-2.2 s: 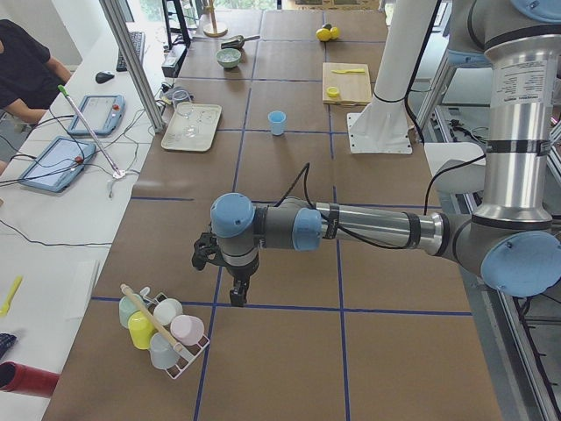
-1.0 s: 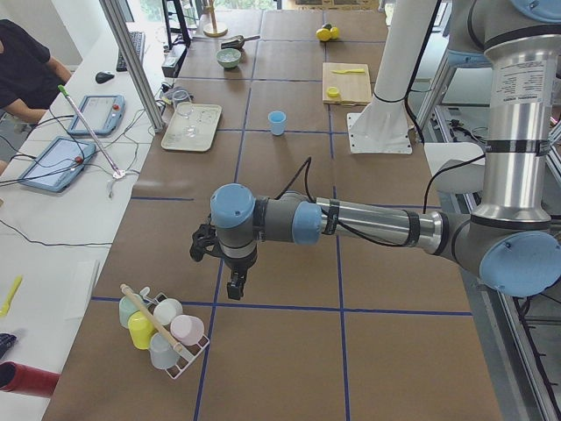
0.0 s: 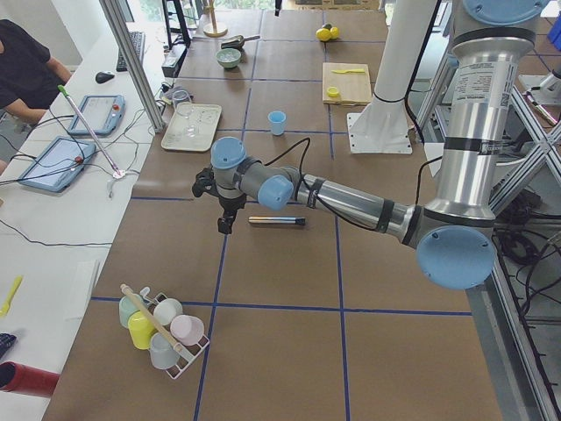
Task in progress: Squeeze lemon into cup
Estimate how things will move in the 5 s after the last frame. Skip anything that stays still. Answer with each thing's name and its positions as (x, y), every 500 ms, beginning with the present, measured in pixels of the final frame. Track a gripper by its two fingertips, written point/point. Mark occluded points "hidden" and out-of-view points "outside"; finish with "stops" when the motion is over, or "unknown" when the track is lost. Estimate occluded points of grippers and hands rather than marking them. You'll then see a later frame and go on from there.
robot's left gripper: (229, 232)/(240, 209) (233, 223)/(242, 200) (233, 216)/(239, 194) stops
robot's right gripper: (276, 17)/(278, 12) (286, 33)/(289, 27) (302, 57)/(305, 50) (321, 79)/(322, 71) (326, 90)/(327, 81) (333, 94)/(332, 85) stops

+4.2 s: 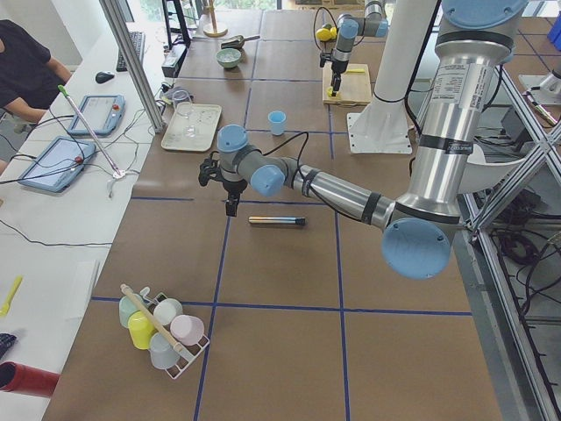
lemon slice: (333, 89) (332, 89) (332, 89) (330, 87) (327, 83) (323, 79) (311, 84) (296, 92) (280, 100) (276, 104) (273, 110)
lemon slice: (333, 91) (333, 91) (332, 91) (333, 94) (333, 100) (334, 106) stops
robot's right gripper: (333, 96)/(332, 87) (333, 97)/(332, 88) (332, 96)/(332, 90) (332, 95)/(331, 89) (330, 92)/(329, 88) (325, 88)/(325, 83) (317, 89)/(318, 84) (295, 97)/(296, 91) (281, 110)/(283, 104) (274, 116)/(276, 110) (274, 118)/(276, 111)

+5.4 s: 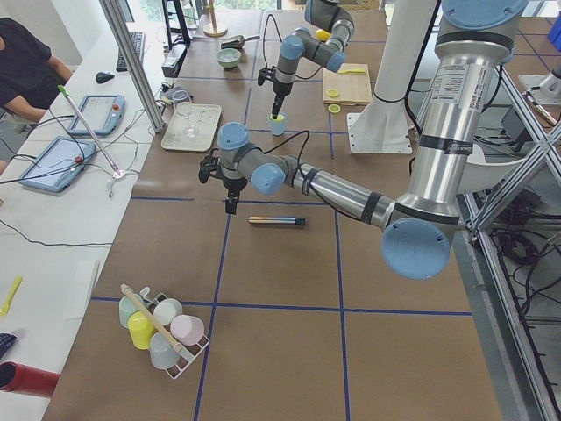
steel muddler with black tip: (277, 220) (277, 220) (277, 220) (277, 220) (277, 220) (277, 220) (277, 220) (269, 215) (257, 207) (243, 196) (224, 156)
robot's left gripper: (233, 213)/(239, 192) (232, 213)/(238, 191) (238, 219)/(243, 198) (254, 223)/(258, 203) (263, 227)/(266, 208) (264, 232)/(267, 213) (264, 232)/(267, 214) (265, 226)/(266, 220) (259, 217)/(260, 211) (230, 198)/(232, 192) (213, 153)/(216, 149)
robot's right gripper: (275, 119)/(277, 111) (274, 119)/(279, 107) (267, 100)/(271, 88) (259, 66)/(260, 55) (255, 42)/(255, 33) (254, 34)/(254, 25) (254, 32)/(254, 24) (254, 32)/(253, 23) (256, 26)/(255, 19) (265, 16)/(264, 9) (273, 9)/(272, 2)

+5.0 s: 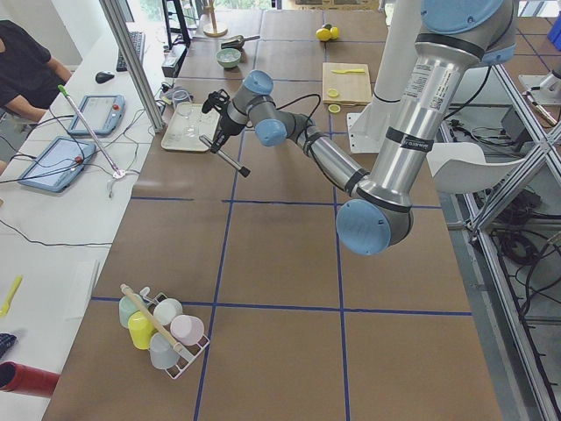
steel muddler with black tip: (224, 156) (222, 123) (236, 103) (252, 85) (268, 69) (277, 76) (284, 82) (279, 84) (274, 87) (270, 89) (270, 93)
robot's left gripper: (213, 153)/(216, 149) (211, 118)/(215, 113) (216, 86)/(220, 81) (232, 70)/(236, 65) (261, 64)/(264, 58) (278, 72)/(280, 67) (280, 76)/(282, 71) (275, 78)/(277, 74) (268, 81)/(270, 76) (266, 83)/(268, 79) (265, 88)/(267, 84)

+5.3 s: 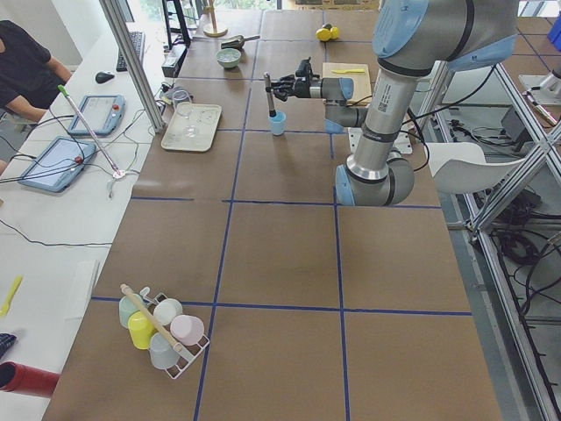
steel muddler with black tip: (270, 96) (270, 100) (270, 101) (271, 103) (271, 104) (272, 104) (272, 103) (272, 101) (275, 78) (274, 70) (270, 86)
robot's left gripper: (265, 90)/(267, 86) (265, 94)/(267, 90) (265, 97)/(267, 94) (265, 98)/(267, 95) (266, 99)/(268, 95) (267, 98)/(269, 95) (267, 100)/(269, 96) (267, 96)/(269, 92) (270, 75)/(272, 72) (271, 54)/(275, 51) (265, 74)/(270, 72)

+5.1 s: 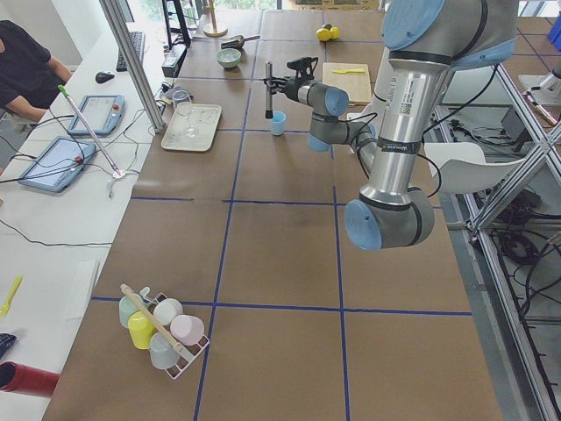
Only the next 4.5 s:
steel muddler with black tip: (269, 90) (271, 112) (273, 133) (279, 155) (284, 176) (285, 194) (282, 207) (279, 220) (277, 223) (276, 225)
robot's left gripper: (264, 81)/(270, 79) (267, 100)/(273, 98) (263, 125)/(269, 122) (270, 167)/(275, 162) (275, 186)/(278, 180) (271, 185)/(273, 180) (266, 208)/(268, 203) (267, 225)/(268, 220) (266, 229)/(267, 224) (264, 230)/(265, 221)
robot's right gripper: (266, 0)/outside outside (269, 1)/outside (269, 0)/outside (274, 3)/outside stops

